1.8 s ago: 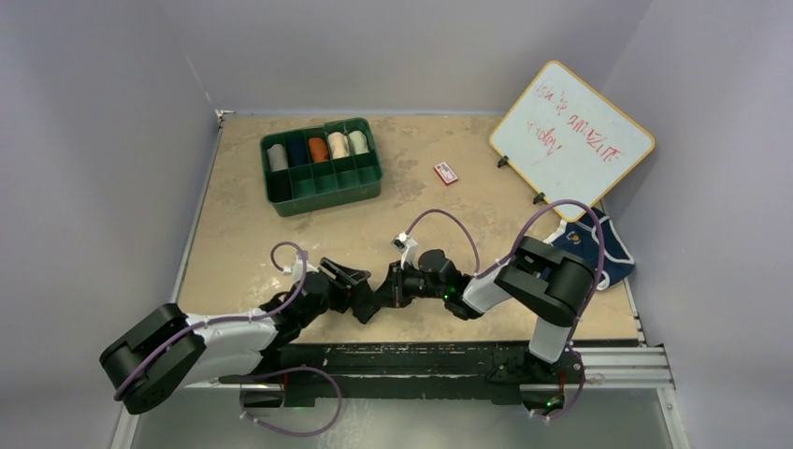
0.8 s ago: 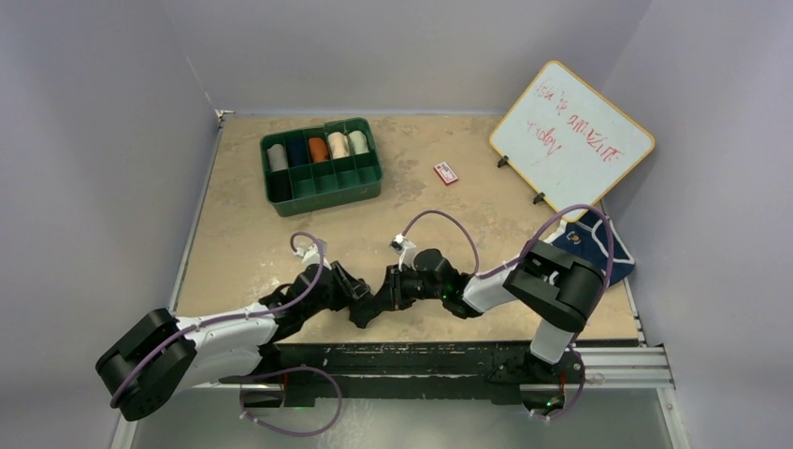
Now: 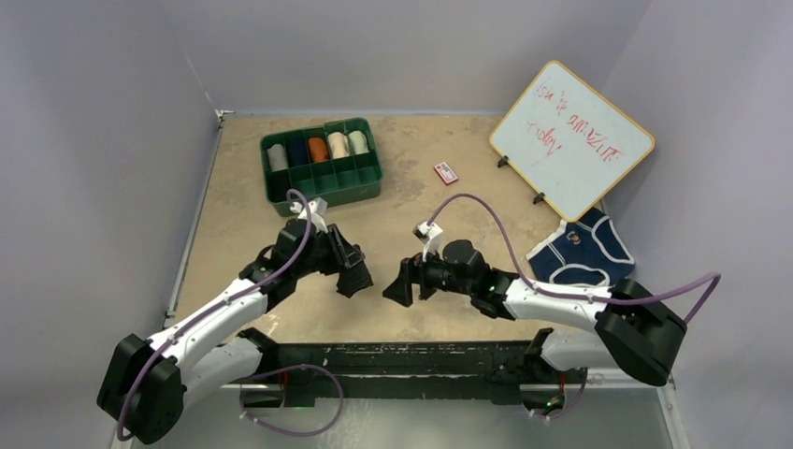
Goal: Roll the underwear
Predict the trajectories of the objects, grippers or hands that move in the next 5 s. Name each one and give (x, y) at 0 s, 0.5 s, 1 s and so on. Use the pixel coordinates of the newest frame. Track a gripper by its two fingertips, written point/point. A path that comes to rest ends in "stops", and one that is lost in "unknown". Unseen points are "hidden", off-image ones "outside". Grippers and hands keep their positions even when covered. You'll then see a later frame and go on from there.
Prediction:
black rolled underwear: (353, 277) (355, 277) (356, 278) (362, 280) (370, 281) (375, 241) (369, 185) (365, 168) (368, 170) (370, 172) (375, 172)
robot's left gripper: (356, 257)/(362, 255) (360, 265)/(365, 261) (358, 267)/(363, 262) (352, 273)/(364, 262) (347, 276)/(360, 264) (294, 234)/(314, 220) (250, 210)/(268, 192) (257, 196)/(272, 181) (259, 196)/(274, 182) (269, 196)/(278, 188) (279, 196)/(283, 193)
robot's right gripper: (383, 292)/(402, 278) (348, 287)/(370, 267) (355, 282)/(362, 275) (363, 284)/(370, 278) (373, 289)/(380, 284) (387, 256)/(395, 251) (370, 183)/(378, 179) (365, 157)/(372, 152) (369, 165)/(376, 160) (370, 177)/(378, 173) (371, 180)/(383, 177)

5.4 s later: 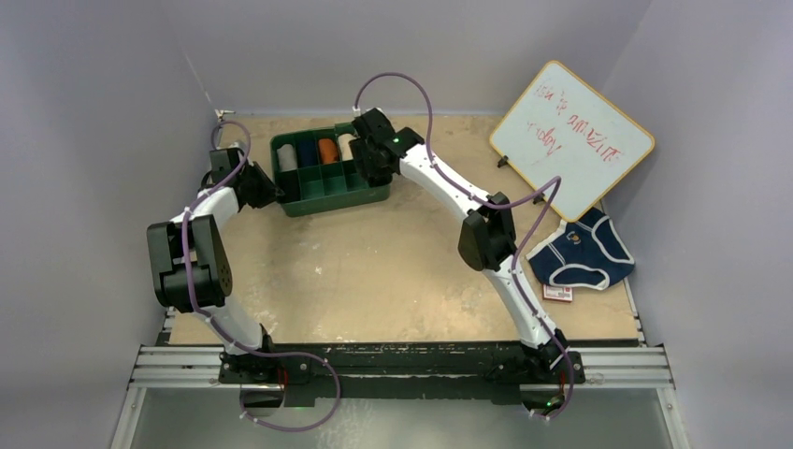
robot's right gripper: (368, 174)/(391, 167) (364, 167)/(389, 158) (361, 162)/(383, 154) (366, 161)/(382, 155) (375, 159)/(383, 157) (368, 165)/(384, 158) (370, 156)/(385, 149) (378, 177)/(383, 175) (376, 175)/(381, 172) (372, 152)/(377, 150) (371, 165)/(378, 163)

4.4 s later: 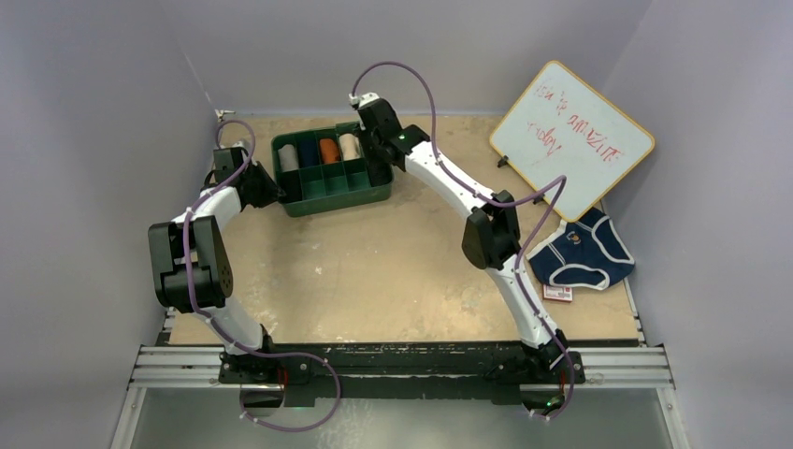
navy underwear with white trim: (582, 253) (582, 253) (582, 253) (582, 253) (582, 253) (579, 252) (562, 250) (542, 249) (487, 253) (439, 260) (416, 263)
robot's left gripper: (282, 196)/(285, 194) (283, 196)/(285, 194) (281, 196)/(285, 193) (250, 198)/(273, 181) (279, 226)/(300, 216) (290, 232)/(310, 225) (289, 233)/(309, 225) (289, 233)/(309, 225) (288, 234)/(308, 225) (293, 233)/(314, 225) (336, 259)/(357, 254)
robot's right gripper: (371, 154)/(376, 152) (372, 167)/(376, 165) (368, 140)/(392, 130) (434, 192)/(470, 187) (515, 244)/(547, 258) (519, 252)/(539, 261) (522, 248)/(524, 249) (520, 218)/(520, 218) (402, 258)/(402, 258) (392, 226)/(416, 221) (433, 223)/(456, 222)

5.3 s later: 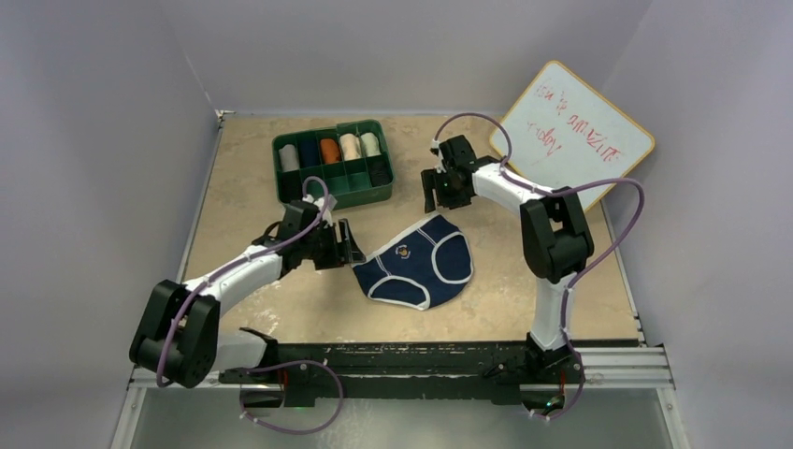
navy underwear with white trim: (416, 263) (416, 263) (416, 264) (405, 273) (394, 282) (392, 274) (393, 263) stops
robot's left gripper: (345, 262)/(364, 258) (354, 263)/(369, 260) (357, 265)/(359, 265) (332, 236)/(334, 237) (335, 247)/(336, 247) (344, 241)/(346, 241) (320, 231)/(345, 229) (320, 272)/(341, 265) (330, 269)/(342, 263) stops
robot's right gripper: (427, 210)/(449, 207) (431, 217)/(444, 214) (437, 215)/(437, 215) (461, 221)/(461, 221) (447, 231)/(447, 231) (440, 230)/(440, 230) (438, 215)/(459, 213) (410, 238)/(427, 236) (382, 231)/(400, 228) (365, 232)/(382, 228) (345, 240)/(359, 236)

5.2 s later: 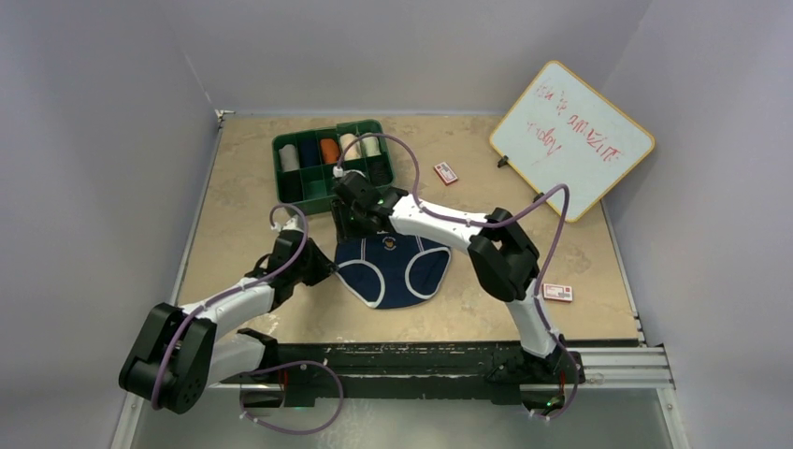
navy underwear with white trim: (393, 263) (393, 263) (393, 263) (393, 263) (393, 263) (390, 263) (395, 262) (404, 261) (412, 260) (417, 259) (421, 258)
robot's left gripper: (335, 267)/(337, 266) (336, 267)/(337, 266) (336, 267)/(337, 266) (336, 266)/(338, 265) (336, 266)/(337, 265) (335, 267)/(336, 266) (353, 250)/(354, 250) (382, 243)/(383, 243) (418, 242)/(419, 242) (436, 246)/(438, 245) (445, 248)/(446, 248)
robot's right gripper: (339, 240)/(354, 236) (331, 243)/(344, 239) (330, 239)/(342, 235) (336, 236)/(342, 234) (340, 234)/(340, 234) (338, 228)/(338, 228) (347, 225)/(347, 225) (383, 211)/(383, 211) (409, 211)/(409, 211) (424, 206)/(424, 206) (436, 213)/(436, 213)

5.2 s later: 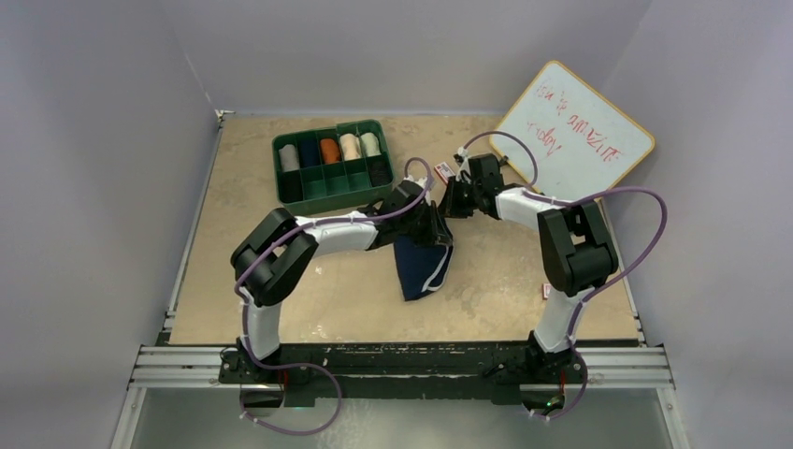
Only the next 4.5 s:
navy underwear with white trim: (423, 258) (427, 254) (429, 250) (414, 258) (397, 268) (388, 273) stops
robot's left gripper: (451, 243)/(452, 243) (448, 253)/(460, 250) (412, 258)/(428, 257) (368, 268)/(389, 266) (341, 267)/(364, 263) (345, 278)/(368, 274) (348, 302)/(368, 296) (351, 300)/(367, 294) (351, 297)/(360, 292) (356, 291)/(358, 290)
robot's right gripper: (437, 213)/(437, 213) (443, 203)/(449, 203) (440, 219)/(464, 221) (441, 237)/(451, 238) (407, 288)/(425, 291) (427, 263)/(441, 270) (426, 260)/(434, 265) (427, 259)/(431, 261) stops

